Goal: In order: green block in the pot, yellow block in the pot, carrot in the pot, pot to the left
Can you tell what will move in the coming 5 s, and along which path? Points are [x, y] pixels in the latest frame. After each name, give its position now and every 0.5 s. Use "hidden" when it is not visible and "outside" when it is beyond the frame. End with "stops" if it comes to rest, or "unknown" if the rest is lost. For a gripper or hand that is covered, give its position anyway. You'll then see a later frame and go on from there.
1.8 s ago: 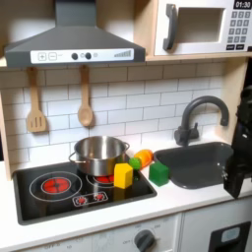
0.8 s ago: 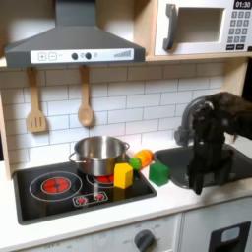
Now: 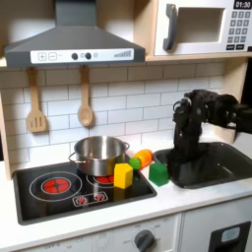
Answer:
green block: [159, 174] [159, 174] [159, 174] [159, 174] [159, 174] [144, 157] [129, 140] [118, 140] [106, 140] [97, 144] [93, 152]
gripper: [185, 170] [173, 162] [164, 165] [159, 174] [155, 175] [142, 160] [126, 139] [115, 138] [102, 137] [94, 142] [89, 145]

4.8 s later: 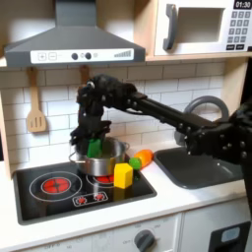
green block: [92, 148] [95, 156] [103, 160] stops
yellow block: [123, 176] [123, 176] [123, 176] [123, 176] [123, 176] [123, 176] [123, 176] [123, 176] [121, 177] [121, 164] [119, 143]
gripper: [89, 145] [89, 146] [93, 139] [110, 135] [126, 159] [128, 164] [124, 172] [122, 176] [120, 179] [123, 162] [118, 142]

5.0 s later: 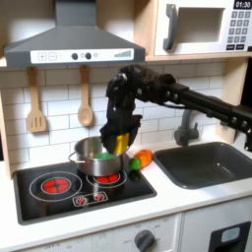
yellow block: [119, 143] [111, 138] [113, 141] [113, 153] stops
gripper: [118, 142] [109, 136] [112, 142] [113, 147] [119, 137] [130, 135] [140, 139] [145, 145] [145, 146] [147, 150] [147, 151]

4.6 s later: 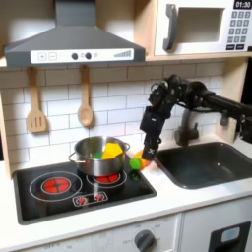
toy carrot: [142, 159] [142, 159] [142, 159] [142, 159] [142, 159] [142, 159] [141, 159] [141, 158] [140, 157] [145, 148] [145, 140]
gripper: [148, 149] [147, 150] [145, 146] [142, 144] [145, 146] [145, 148] [144, 152] [138, 158] [137, 159] [139, 151] [148, 142]

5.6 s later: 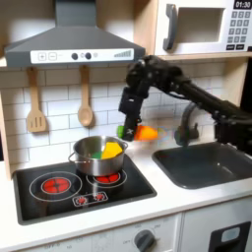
toy carrot: [137, 133] [118, 133] [104, 136] [97, 140] [95, 144] [97, 150] stops
gripper: [127, 130] [105, 131] [92, 133] [86, 136] [86, 144] [91, 137] [97, 133] [104, 140] [112, 149] [112, 156] [108, 154]

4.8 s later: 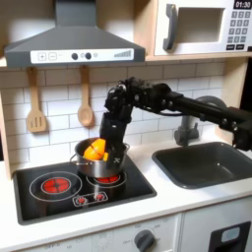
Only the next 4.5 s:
green block: hidden hidden hidden hidden hidden hidden [103, 157] [100, 160] [91, 164] [86, 164]
yellow block: [114, 152] [114, 152] [114, 152] [114, 153] [118, 155] [110, 157] [94, 157] [94, 161] [85, 167] [80, 168]
toy carrot: [96, 151] [96, 151] [96, 151] [96, 151] [98, 154] [96, 151] [89, 146] [84, 148] [73, 154] [65, 156]
steel pot: [100, 157] [100, 157] [100, 157] [101, 158] [104, 161] [102, 159] [96, 156] [93, 159] [82, 164] [74, 164]
gripper: [111, 155] [107, 157] [106, 161] [108, 165] [109, 167] [101, 156] [88, 156] [83, 163] [78, 168] [73, 170]

